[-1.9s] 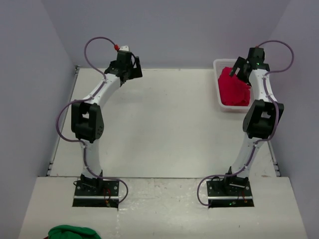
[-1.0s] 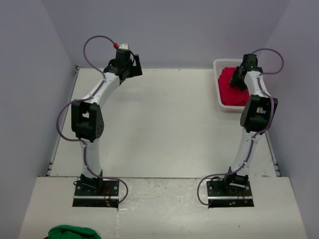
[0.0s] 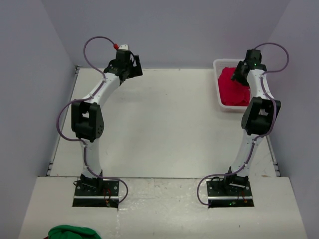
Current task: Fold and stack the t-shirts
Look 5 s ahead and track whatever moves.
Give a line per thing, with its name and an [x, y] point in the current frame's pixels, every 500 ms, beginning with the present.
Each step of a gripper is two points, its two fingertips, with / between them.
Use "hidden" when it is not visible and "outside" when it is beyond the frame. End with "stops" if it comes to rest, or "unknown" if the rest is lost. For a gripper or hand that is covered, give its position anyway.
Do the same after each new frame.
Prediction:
red t-shirt: [234, 87] [234, 87] [234, 87] [235, 86] [236, 77] [228, 62] [207, 61] [184, 100] [175, 110] [167, 114] [166, 115]
robot's left gripper: [124, 75]/[140, 72] [123, 75]/[139, 72] [123, 75]/[138, 71] [121, 75]/[137, 71] [108, 73]/[124, 68] [109, 86]/[124, 80] [109, 83]/[125, 78] [107, 81]/[123, 75] [106, 79]/[122, 73] [116, 79]/[132, 76] [141, 94]/[156, 96]
robot's right gripper: [234, 81]/[242, 84] [233, 83]/[240, 86] [236, 85]/[237, 85] [236, 85]/[236, 85] [244, 54]/[244, 54] [236, 22]/[236, 22] [217, 16]/[217, 16] [200, 42]/[200, 42] [153, 58]/[153, 58] [165, 83]/[179, 82] [180, 94]/[188, 94]

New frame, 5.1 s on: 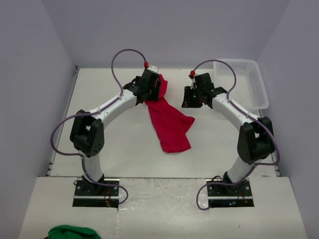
red t-shirt: [166, 115] [166, 115] [166, 115] [166, 115] [166, 115] [166, 115] [166, 115] [166, 114] [167, 108] [157, 87] [157, 93]
robot's left gripper: [141, 94]/[154, 96] [148, 89]/[158, 92] [150, 94]/[160, 97] [153, 98]/[160, 100] [155, 96]/[159, 98] [154, 96]/[154, 96] [154, 93]/[154, 93] [152, 92]/[152, 92] [133, 68]/[133, 68] [82, 52]/[82, 52] [64, 68]/[64, 68]
robot's right gripper: [182, 106]/[187, 106] [181, 115]/[190, 116] [181, 123]/[190, 124] [182, 122]/[191, 122] [182, 124]/[192, 125] [182, 132]/[191, 133] [181, 134]/[189, 135] [182, 134]/[182, 134] [190, 113]/[190, 113] [223, 79]/[223, 79] [237, 82]/[237, 82]

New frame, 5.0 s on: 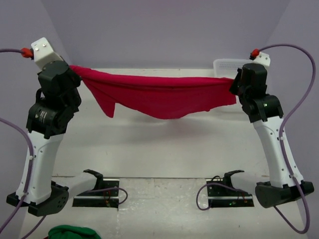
red t-shirt: [157, 93] [161, 107] [171, 108] stops
robot's left gripper: [64, 68]/[64, 68] [58, 79]/[58, 79] [111, 93]/[111, 93] [116, 90]/[116, 90] [105, 87]/[121, 84] [123, 115]/[129, 114] [121, 116]/[128, 114] [120, 112]/[127, 110] [119, 105]/[126, 103] [117, 104]/[125, 102] [118, 106]/[125, 104]
robot's right gripper: [237, 82]/[237, 82] [240, 81]/[240, 81] [209, 79]/[209, 79] [201, 73]/[201, 73] [192, 73]/[209, 73] [190, 109]/[205, 109] [195, 131]/[210, 130] [197, 137]/[206, 137] [198, 137]/[204, 138] [199, 138]/[201, 139] [200, 136]/[200, 136]

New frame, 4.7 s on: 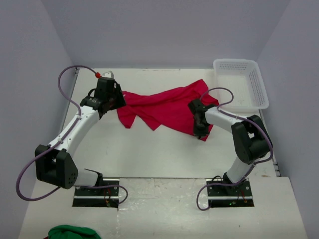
red t-shirt: [172, 108] [171, 107] [170, 106] [168, 106] [168, 106] [168, 106] [168, 106] [168, 106] [160, 101] [147, 95] [119, 100]
robot's left gripper: [117, 104]/[125, 102] [117, 110]/[126, 108] [122, 123]/[133, 122] [123, 120]/[131, 120] [123, 123]/[130, 122] [127, 123]/[130, 123] [127, 121]/[130, 121] [130, 121]/[130, 121] [117, 86]/[117, 86] [81, 51]/[81, 51] [24, 47]/[24, 47]
robot's right gripper: [199, 138]/[200, 138] [200, 133]/[200, 133] [196, 121]/[196, 121] [196, 122]/[196, 122] [196, 122]/[196, 122] [195, 122]/[195, 122] [194, 122]/[194, 122] [194, 122]/[194, 122] [198, 102]/[198, 102] [224, 67]/[224, 67] [248, 75]/[248, 75]

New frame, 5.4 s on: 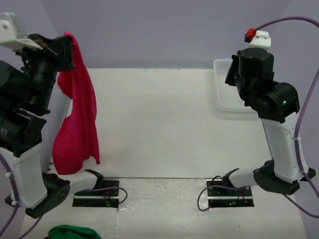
red t-shirt: [76, 115] [140, 91] [151, 115] [155, 138] [154, 137] [154, 138] [152, 137] [149, 132] [152, 124] [161, 120] [161, 108]
robot's left gripper: [71, 35]/[71, 35] [125, 47]/[125, 47] [123, 56]/[123, 56] [145, 88]/[145, 88] [141, 75]/[141, 75] [139, 82]/[139, 82] [139, 84]/[139, 84] [138, 83]/[138, 83] [132, 79]/[132, 79] [105, 73]/[105, 73] [83, 81]/[83, 81]
robot's right gripper: [233, 69]/[233, 69] [203, 90]/[203, 90] [178, 109]/[191, 106] [163, 141]/[175, 135] [155, 152]/[165, 146] [143, 173]/[150, 165] [134, 175]/[141, 169] [138, 171]/[138, 171] [156, 142]/[156, 142] [204, 102]/[204, 102] [235, 74]/[235, 74]

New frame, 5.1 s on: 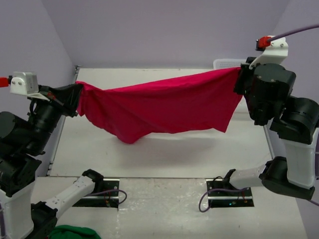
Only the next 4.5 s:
red t-shirt: [161, 105] [151, 110] [149, 109] [148, 114] [146, 122] [142, 118] [140, 106] [150, 112] [152, 112] [152, 111]
robot's left gripper: [81, 82]/[81, 82] [57, 74]/[57, 74] [59, 58]/[59, 58] [42, 84]/[42, 84] [69, 57]/[69, 57] [95, 56]/[95, 56] [91, 61]/[91, 61] [105, 59]/[105, 59] [118, 66]/[118, 66] [110, 73]/[110, 73]
robot's right gripper: [242, 70]/[242, 70] [252, 69]/[252, 69] [250, 69]/[250, 69] [257, 73]/[257, 73] [233, 64]/[233, 64] [199, 78]/[199, 78] [205, 82]/[205, 82] [200, 76]/[200, 76] [197, 77]/[197, 77] [200, 82]/[200, 82]

